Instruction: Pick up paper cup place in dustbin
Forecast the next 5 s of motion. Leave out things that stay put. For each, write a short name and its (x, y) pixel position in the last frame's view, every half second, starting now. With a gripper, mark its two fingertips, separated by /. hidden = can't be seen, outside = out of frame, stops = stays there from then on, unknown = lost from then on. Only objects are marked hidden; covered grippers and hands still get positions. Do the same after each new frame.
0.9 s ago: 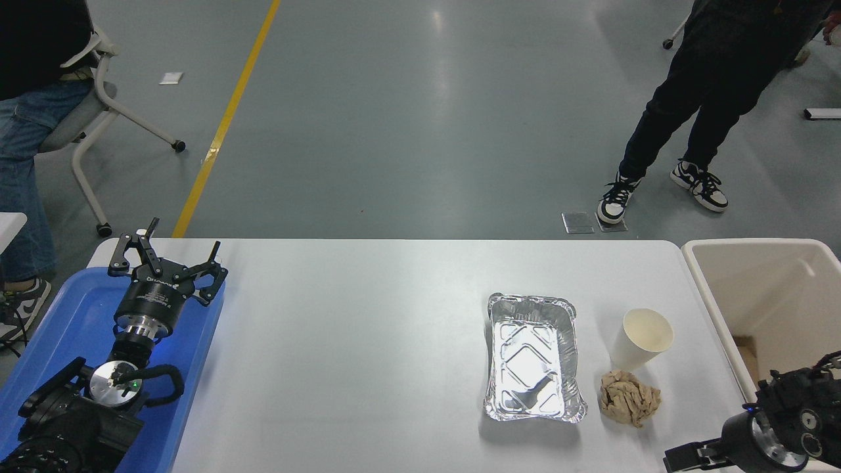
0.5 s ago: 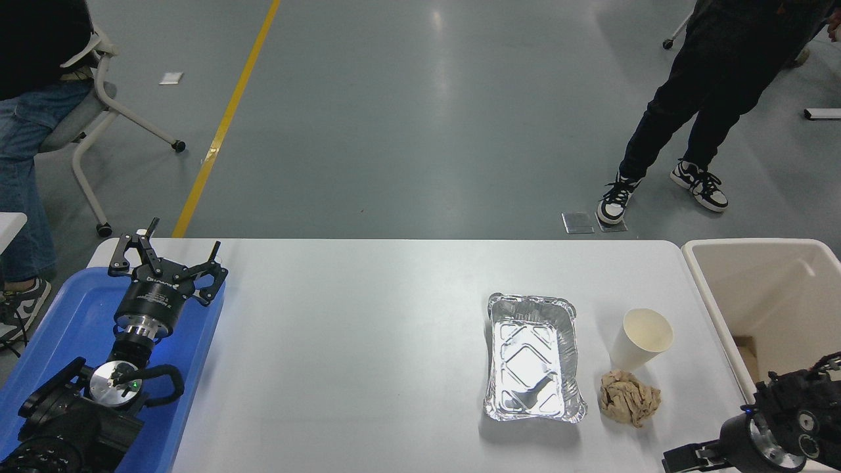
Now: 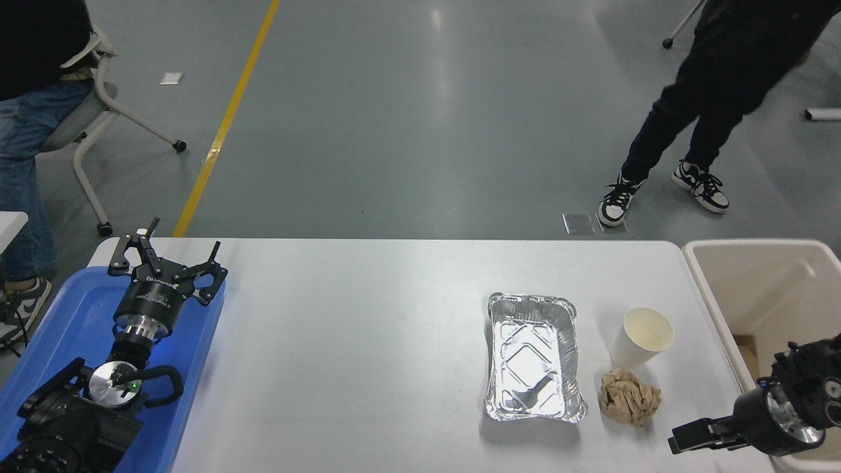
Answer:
robot's right gripper: (675, 451)/(727, 448) (728, 300)/(785, 301) (650, 130)/(708, 119) (617, 193)/(680, 181) (621, 299)/(689, 289) (590, 276)/(664, 276) (612, 273)/(676, 271) (650, 311)/(707, 303) (642, 334)/(695, 327) (661, 331)/(661, 331) (657, 329)/(657, 329)

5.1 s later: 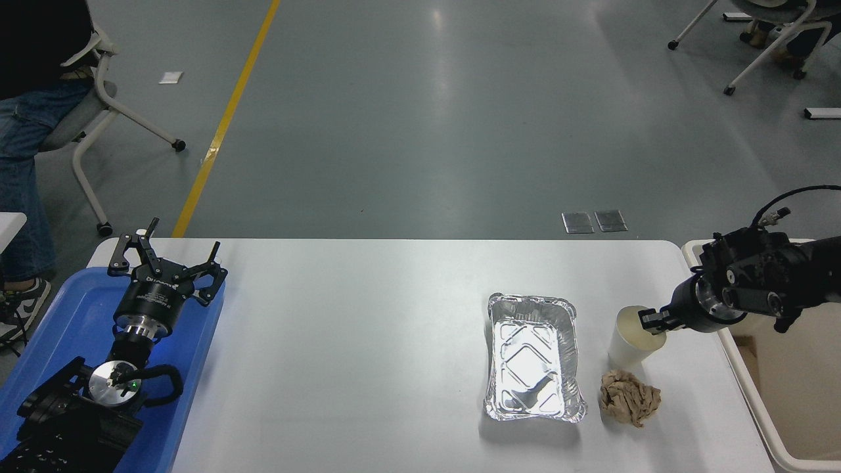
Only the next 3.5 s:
white paper cup: (636, 338) (684, 266) (721, 202) hidden (825, 277) (807, 308) (784, 338) hidden
robot's right gripper: (658, 325)/(658, 325) (713, 252)/(713, 252) (771, 175)/(771, 175) outside outside (829, 319)/(829, 319) (782, 335)/outside (742, 250)/(807, 250)

